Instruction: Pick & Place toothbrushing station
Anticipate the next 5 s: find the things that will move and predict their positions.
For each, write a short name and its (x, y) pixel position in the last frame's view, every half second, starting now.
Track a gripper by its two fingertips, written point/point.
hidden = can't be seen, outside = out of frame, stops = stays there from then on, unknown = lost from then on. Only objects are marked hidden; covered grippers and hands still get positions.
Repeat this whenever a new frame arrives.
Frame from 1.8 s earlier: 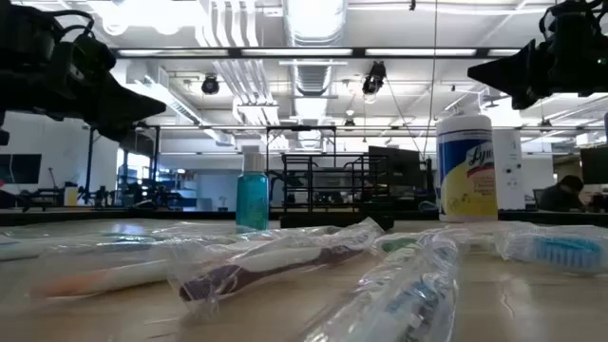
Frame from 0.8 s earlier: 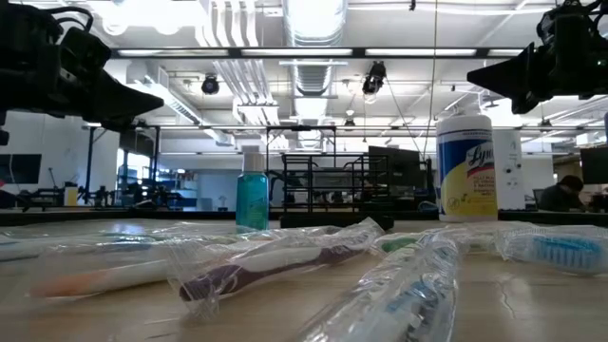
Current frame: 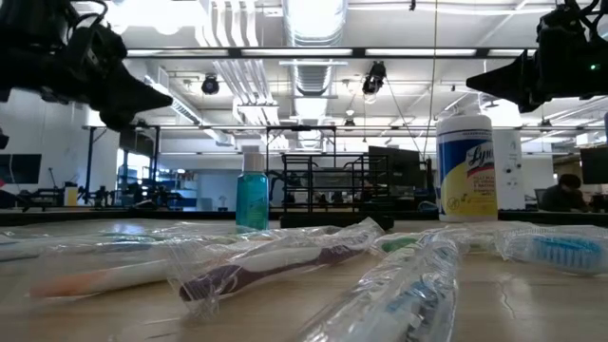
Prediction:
small blue mouthwash bottle: (253, 194) (253, 194) (253, 194) (253, 194) (253, 194) (253, 194) (255, 194) (254, 193) (263, 168) (285, 135) (311, 108)
robot's left gripper: (171, 112)/(171, 112) (200, 101)/(198, 94) (249, 127)/(252, 122) (252, 148)/(256, 142) (251, 162)/(255, 157) (255, 165)/(259, 163) (258, 165)/(261, 164) (256, 168)/(257, 167) (269, 144)/(268, 143) (288, 69)/(286, 65) (313, 62)/(309, 60)

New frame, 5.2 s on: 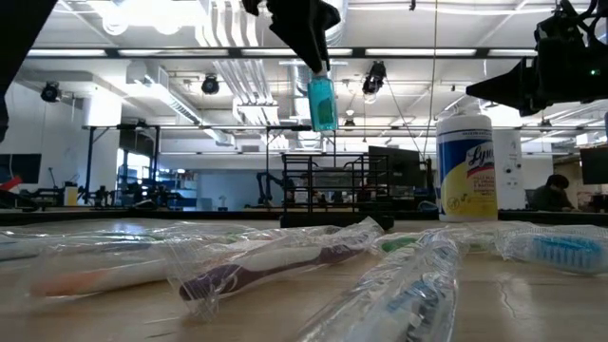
small blue mouthwash bottle: (322, 97) (325, 121) (326, 141) (326, 158) (326, 175) (329, 175) (333, 177) (330, 185) stops
robot's left gripper: (318, 73)/(313, 73) (323, 94)/(318, 95) (325, 114)/(320, 115) (325, 133)/(320, 133) (328, 147)/(322, 148) (330, 148)/(324, 149) (332, 151)/(327, 152) (329, 161)/(322, 163) (340, 153)/(325, 158) (331, 119)/(315, 120) (277, 109)/(277, 109)

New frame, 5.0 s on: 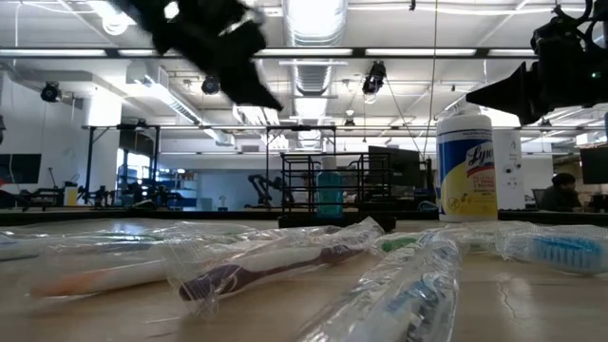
robot's left gripper: (277, 109)/(277, 109) (256, 158)/(256, 158) (280, 188)/(280, 188) (280, 190)/(280, 190) (284, 189)/(284, 189) (288, 189)/(288, 189) (289, 190)/(290, 190) (285, 190)/(286, 190) (254, 134)/(254, 134) (184, 79)/(184, 78) (155, 83)/(154, 83)
robot's right gripper: (466, 97)/(466, 97) (449, 104)/(449, 104) (416, 123)/(416, 123) (372, 164)/(372, 164) (374, 186)/(374, 186) (375, 190)/(375, 190) (376, 191)/(376, 191) (374, 189)/(374, 189) (373, 144)/(373, 144) (402, 35)/(402, 35) (455, 7)/(455, 7)

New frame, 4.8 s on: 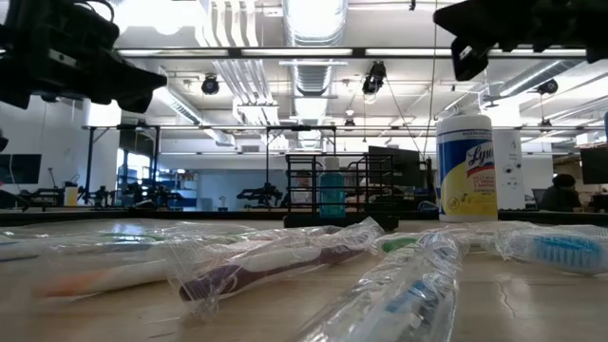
robot's left gripper: (163, 80)/(162, 80) (151, 100)/(150, 100) (153, 94)/(153, 94) (153, 94)/(153, 94) (157, 102)/(157, 101) (156, 107)/(156, 107) (155, 116)/(154, 116) stops
robot's right gripper: (435, 17)/(435, 17) outside (503, 21)/(503, 22) (475, 30)/(475, 30) outside outside outside outside outside outside outside

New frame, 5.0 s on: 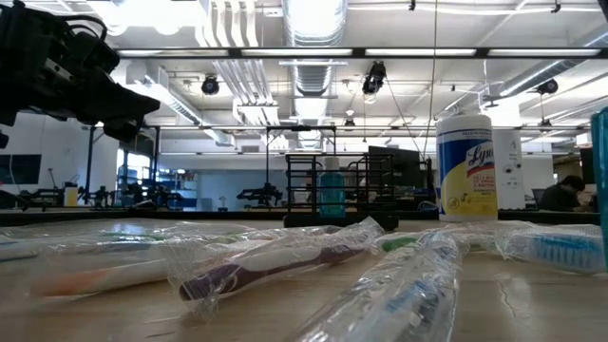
small blue mouthwash bottle: (602, 171) (463, 25) (408, 23) (377, 60) (361, 98) (356, 108) (352, 125) (346, 144) (341, 163) (339, 175) (339, 177)
robot's left gripper: (156, 117)/(156, 116) (156, 117)/(156, 116) (158, 116)/(158, 116) (165, 119)/(165, 119) (170, 113)/(169, 113) (169, 115)/(169, 115) (168, 118)/(168, 117) (167, 124)/(167, 123) (166, 129)/(166, 129) stops
robot's right gripper: outside outside outside (389, 42)/(387, 43) (366, 76)/(362, 77) (365, 85)/(360, 85) (358, 108)/(354, 108) (353, 122)/(348, 123) (341, 136)/(337, 137) (340, 151)/(337, 151) (339, 157)/(336, 158)

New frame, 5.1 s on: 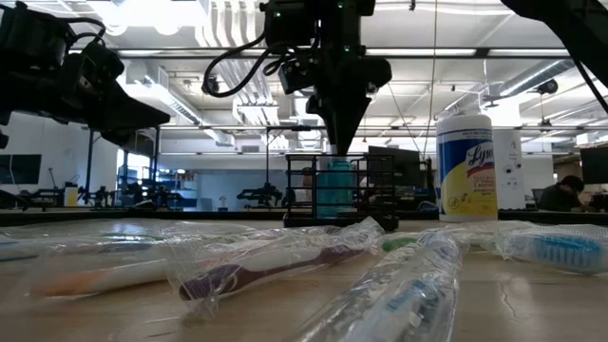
robot's left gripper: (166, 129)/(166, 129) (166, 129)/(166, 129) (169, 118)/(169, 118) (170, 98)/(170, 98) (163, 116)/(163, 116) (162, 113)/(162, 113) (156, 104)/(155, 103) (165, 89)/(165, 89) (160, 89)/(158, 84) (113, 158)/(93, 142) (88, 212)/(66, 210)
robot's right gripper: (339, 158)/(336, 159) (340, 157)/(334, 159) (353, 101)/(347, 106) outside outside (451, 8)/(450, 8) (464, 51)/(464, 51) (462, 55)/(462, 55) (462, 57)/(462, 57) (460, 66)/(460, 66) (460, 76)/(460, 76)

